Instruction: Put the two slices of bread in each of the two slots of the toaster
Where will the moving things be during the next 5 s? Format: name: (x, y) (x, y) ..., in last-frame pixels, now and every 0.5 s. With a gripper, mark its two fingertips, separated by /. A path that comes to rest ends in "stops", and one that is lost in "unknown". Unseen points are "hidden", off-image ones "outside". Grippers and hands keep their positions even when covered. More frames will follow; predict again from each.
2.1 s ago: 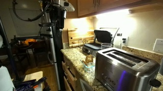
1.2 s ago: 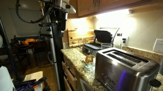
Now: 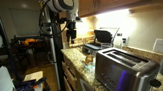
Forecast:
gripper: (73, 43)/(69, 42) (77, 45)/(73, 43) (83, 47)/(78, 46) (88, 51)/(83, 49) (89, 53)/(85, 50) (90, 55)/(85, 52) (90, 56)/(85, 53) (90, 58)/(86, 55) (90, 58)/(87, 56) (89, 58)/(88, 57) (89, 58)/(88, 57)

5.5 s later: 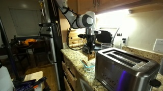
slice of bread: (91, 55) (93, 49) (94, 43) (97, 39) (101, 37) (105, 36) (108, 36) (112, 38) (117, 40) (123, 43) (123, 46)
gripper: (91, 54)/(90, 53) (92, 47)/(91, 46) (92, 42)/(92, 41) (95, 37)/(95, 37) (98, 35)/(99, 34) (102, 33)/(102, 33) (105, 33)/(106, 33) (108, 35)/(109, 34) (113, 38)/(114, 37) (119, 40)/(120, 39) (119, 43)/(120, 42)

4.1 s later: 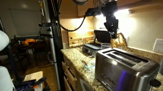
slice of bread: (118, 41) (124, 43) (123, 47) hidden hidden hidden hidden hidden hidden hidden hidden
gripper: (115, 38)/(116, 38) (120, 40)/(121, 40) (119, 45)/(120, 44) (119, 46)/(120, 45) (119, 48)/(120, 46) (116, 48)/(120, 44) (112, 45)/(117, 40) (106, 42)/(111, 38) (99, 42)/(104, 38) (92, 42)/(99, 39) (88, 43)/(94, 40)

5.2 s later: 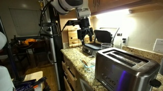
gripper: (84, 45)/(91, 41) (77, 48)/(85, 45) (75, 51)/(83, 48) (76, 55)/(83, 52) (76, 58)/(83, 54) (77, 58)/(85, 55) (78, 60)/(86, 57) (79, 62)/(87, 59) (81, 63)/(86, 61) (84, 63)/(86, 62) (86, 61)/(87, 60)

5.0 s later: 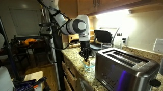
slice of bread: (87, 64) (87, 61) (86, 55) (85, 49) (88, 41) (92, 33) (100, 32) (106, 33) (109, 38) (111, 44) (113, 48)
gripper: (86, 61)/(87, 60) (87, 58)/(88, 57) (86, 52)/(87, 52) (84, 45)/(85, 45) (85, 37)/(86, 37) (91, 29)/(92, 29) (99, 27)/(101, 27) (106, 27)/(107, 27) (111, 32)/(113, 32) (113, 40)/(114, 40) (113, 43)/(114, 43)

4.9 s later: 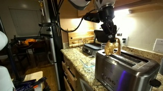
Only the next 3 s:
slice of bread: (113, 48) (113, 49) (113, 50) (115, 53) (117, 59) (118, 61) (118, 61)
gripper: (113, 43)/(114, 42) (114, 44)/(115, 44) (114, 45)/(115, 45) (116, 48)/(117, 47) (116, 48)/(118, 47) (114, 47)/(119, 45) (113, 46)/(119, 44)

